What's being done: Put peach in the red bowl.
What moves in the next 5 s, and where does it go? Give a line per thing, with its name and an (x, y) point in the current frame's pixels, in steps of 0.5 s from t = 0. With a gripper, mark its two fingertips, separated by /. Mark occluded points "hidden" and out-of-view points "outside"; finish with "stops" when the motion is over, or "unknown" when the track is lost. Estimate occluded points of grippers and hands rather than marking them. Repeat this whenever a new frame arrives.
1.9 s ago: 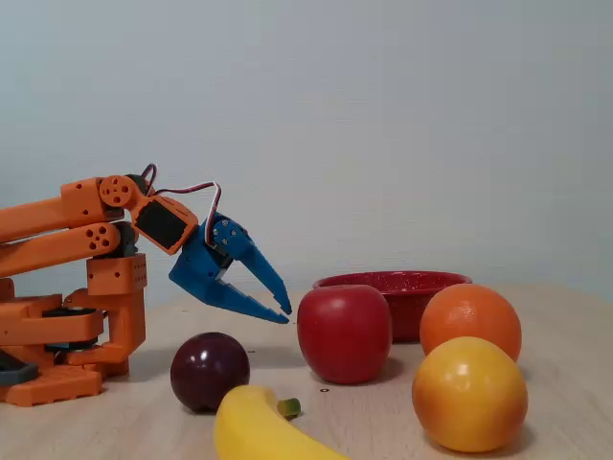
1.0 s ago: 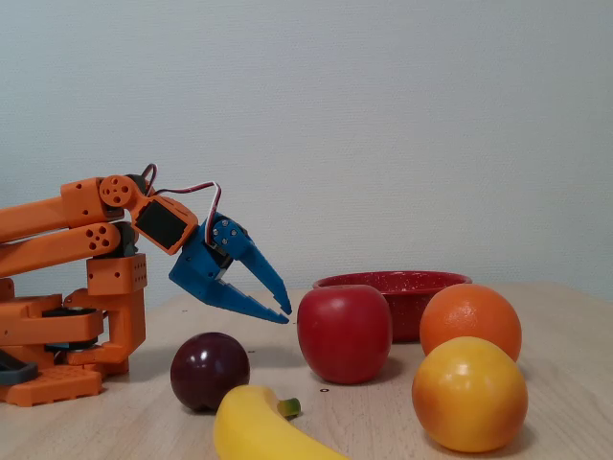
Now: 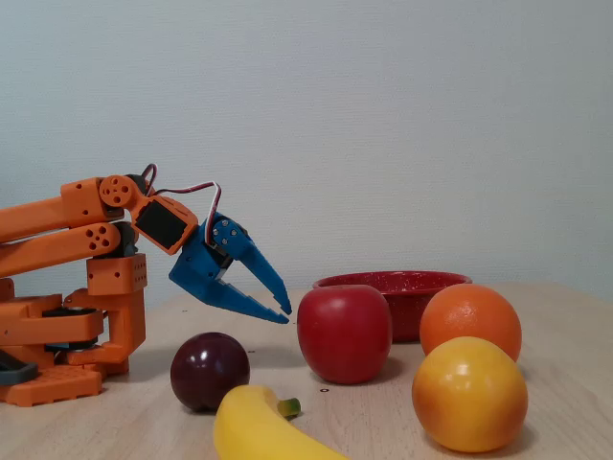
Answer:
gripper: (276, 361)/(276, 361) (276, 361)/(276, 361) (273, 350)/(273, 350) (263, 296)/(263, 296) (263, 239)/(263, 239) (288, 227)/(288, 227) (324, 249)/(366, 237) (366, 304)/(481, 285) (367, 310)/(492, 288) (354, 341)/(484, 322) (360, 362)/(487, 342)

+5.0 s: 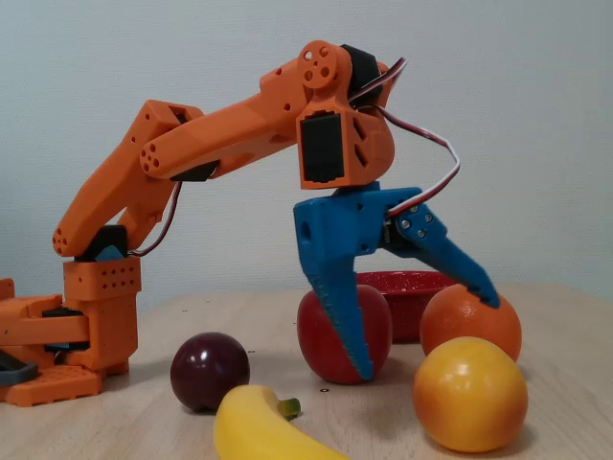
gripper: (360, 362)/(487, 342) (383, 386)/(507, 358) (393, 402)/(515, 370) (387, 412)/(506, 380) (400, 432)/(517, 397) (408, 434)/(524, 396) (413, 435)/(527, 397) (409, 441)/(518, 404) (414, 438)/(513, 403) (420, 439)/(518, 402) (424, 444)/(512, 409)

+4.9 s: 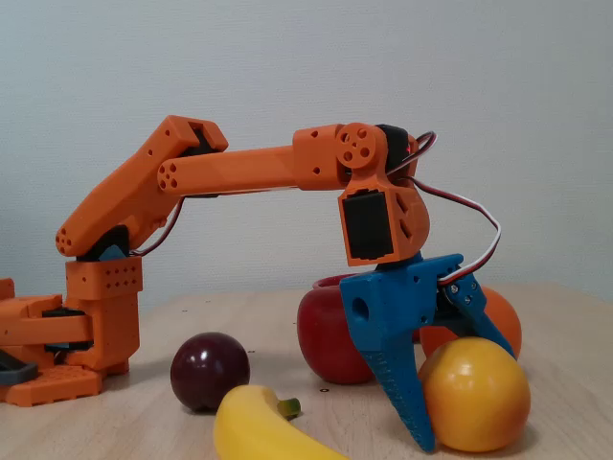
yellow-orange peach: (473, 394) (489, 403) (491, 405) (492, 405) (496, 406) (498, 408) (497, 415) (497, 417) (499, 418) (502, 417) (505, 417)
gripper: (423, 443)/(512, 409) (427, 451)/(499, 422) (422, 447)/(515, 413) (423, 445)/(531, 412) (443, 449)/(565, 414) (435, 453)/(553, 422) (433, 458)/(537, 433) (437, 454)/(565, 425) (450, 458)/(585, 427) outside/(598, 425) (445, 458)/(594, 427)

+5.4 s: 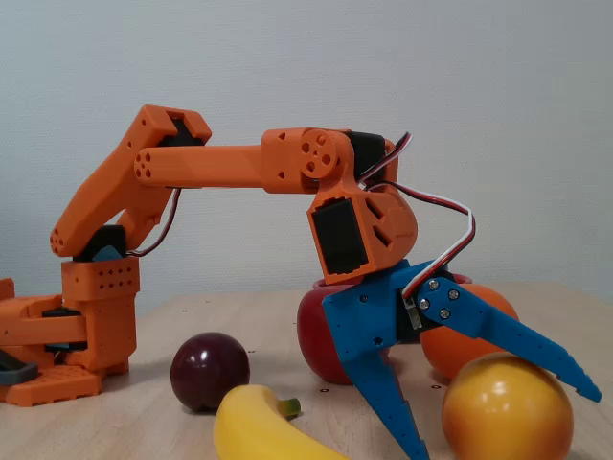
yellow-orange peach: (508, 417) (510, 418) (511, 419) (507, 418) (503, 418) (505, 418) (505, 418) (500, 411) (486, 394) (445, 247) (360, 168)
gripper: outside/(592, 438) outside/(593, 437) outside/(589, 430) outside/(587, 429) outside/(581, 431) outside/(577, 431) outside/(575, 432) (451, 458)/(574, 428) (436, 431)/(558, 401) (412, 302)/(523, 252) (325, 217)/(415, 161)

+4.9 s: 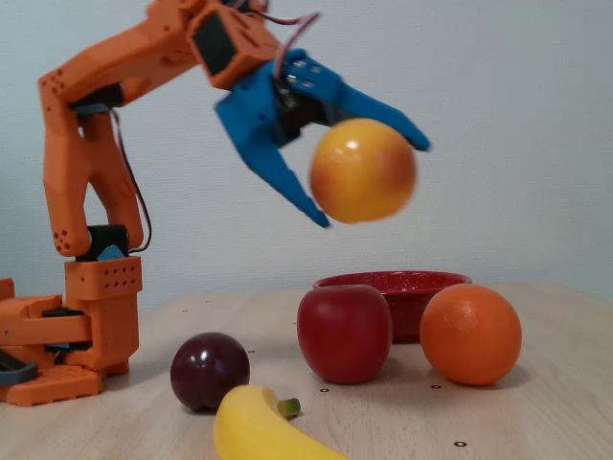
yellow-orange peach: (363, 171) (349, 159) (412, 127) (391, 184) (369, 241) (366, 273) (368, 299) (369, 304) stops
gripper: (342, 223)/(435, 167) (322, 212)/(408, 152) (397, 173)/(452, 118) (362, 198)/(398, 161) (344, 253)/(387, 234) (339, 296)/(380, 285) (343, 300)/(383, 287) (351, 236)/(382, 216) (338, 183)/(338, 183) (307, 169)/(307, 169) (245, 219)/(245, 219)

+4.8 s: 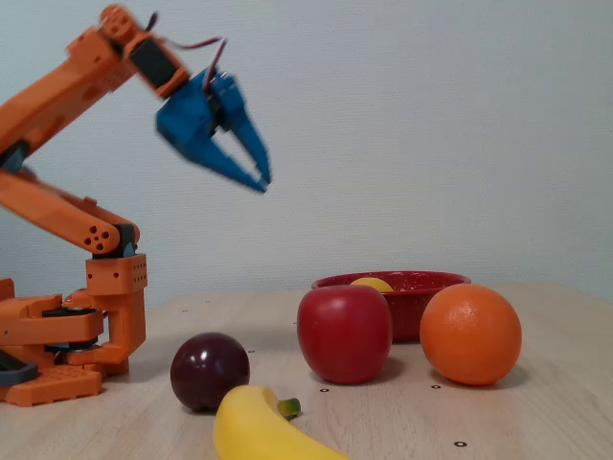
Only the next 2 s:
gripper: (270, 192)/(270, 192) (234, 256)/(234, 256) (271, 341)/(272, 341) (267, 367)/(267, 367) (266, 369)/(266, 369)

